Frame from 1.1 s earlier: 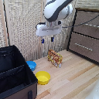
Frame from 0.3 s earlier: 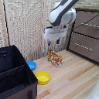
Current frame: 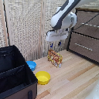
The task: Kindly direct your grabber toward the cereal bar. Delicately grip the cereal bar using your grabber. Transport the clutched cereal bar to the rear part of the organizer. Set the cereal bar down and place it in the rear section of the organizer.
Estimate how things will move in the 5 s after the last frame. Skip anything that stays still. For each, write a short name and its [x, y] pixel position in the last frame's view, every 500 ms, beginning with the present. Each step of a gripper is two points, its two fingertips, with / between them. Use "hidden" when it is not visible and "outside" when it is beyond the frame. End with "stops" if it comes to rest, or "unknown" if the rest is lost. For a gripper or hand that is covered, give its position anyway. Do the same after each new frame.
granola bar box: [55, 59] [55, 59] [55, 59] [55, 59] [57, 57] [58, 52] [58, 44] [58, 39] [55, 34] [51, 32] [45, 31]
gripper: [60, 45]/[53, 47] [60, 49]/[53, 51] [60, 55]/[53, 56] [61, 57]/[53, 58] [59, 55]/[55, 55] [59, 49]/[57, 49] [59, 41]/[57, 41] [59, 36]/[57, 36] [59, 30]/[56, 29] [55, 26]/[52, 26] [47, 29]/[44, 28]

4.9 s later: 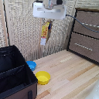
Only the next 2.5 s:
granola bar box: [46, 32] [39, 28] [33, 25] [26, 25] [17, 21] [8, 25]
gripper: [49, 28]/[46, 28] [41, 25]/[38, 24] [36, 20]/[33, 19] [28, 21]/[26, 20] [19, 17]/[17, 15] [8, 18]/[6, 16]

